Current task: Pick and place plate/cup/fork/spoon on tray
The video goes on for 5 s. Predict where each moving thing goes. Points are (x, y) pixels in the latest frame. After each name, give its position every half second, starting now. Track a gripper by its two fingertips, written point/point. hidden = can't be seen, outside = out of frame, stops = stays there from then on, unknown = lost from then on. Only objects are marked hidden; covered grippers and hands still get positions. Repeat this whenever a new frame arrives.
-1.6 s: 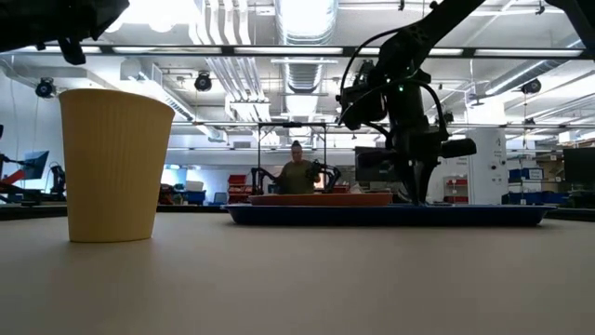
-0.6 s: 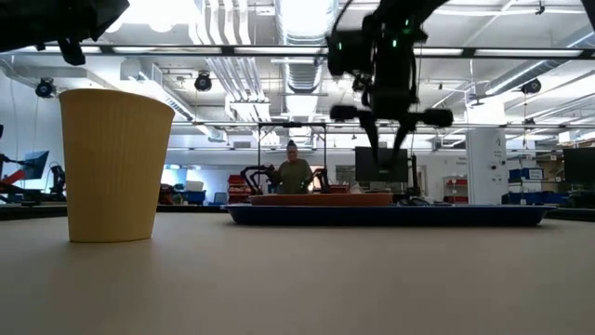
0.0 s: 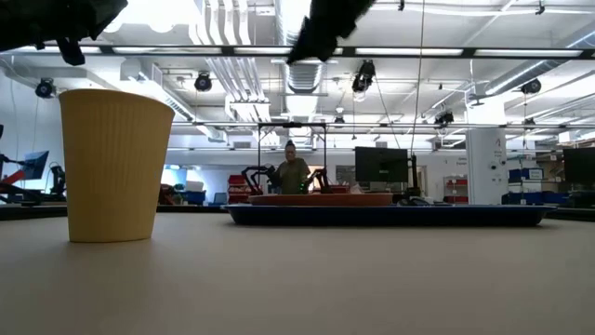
yellow paper cup: (115, 164) (115, 164) (115, 164) (115, 164) (115, 164) (115, 164) (115, 164) (121, 153) (127, 143) (144, 128) (212, 95)
right gripper: (287, 63)/(299, 59) outside outside (162, 24)/(156, 7) (148, 41)/(141, 23) (126, 70)/(115, 48) (113, 87)/(101, 67) (118, 83)/(109, 68) (124, 79)/(117, 69) (140, 71)/(136, 64) (208, 48)/(206, 43)

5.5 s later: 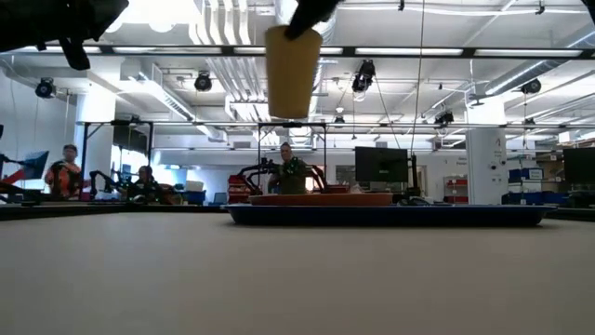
yellow paper cup: (292, 71) (360, 113) (390, 145) (392, 166) (393, 179) (394, 180) (398, 182) (402, 183) stops
right gripper: (287, 37)/(290, 33) (352, 87)/(355, 85) (378, 124)/(382, 122) (379, 149)/(383, 147) (379, 163)/(383, 161) (379, 164)/(384, 162) (380, 167)/(387, 165) (381, 169)/(390, 167) (376, 145)/(386, 144) (365, 80)/(372, 82) (381, 33)/(382, 30)

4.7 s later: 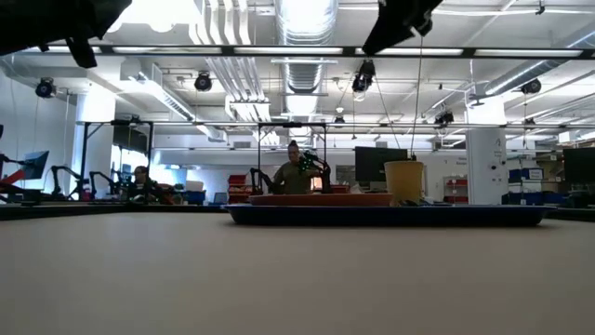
left gripper: (132, 4)/(129, 0) (141, 9)/(139, 3) (152, 27)/(149, 20) (153, 43)/(150, 35) (154, 55)/(152, 47) (155, 57)/(152, 48) (156, 65)/(153, 58) stops
right gripper: (363, 50)/(368, 53) (392, 21)/(390, 14) (423, 10)/(421, 5) (441, 14)/(443, 6) (463, 12)/(468, 5) (477, 23)/(482, 14) (470, 47)/(474, 39) (461, 87)/(464, 80) stops

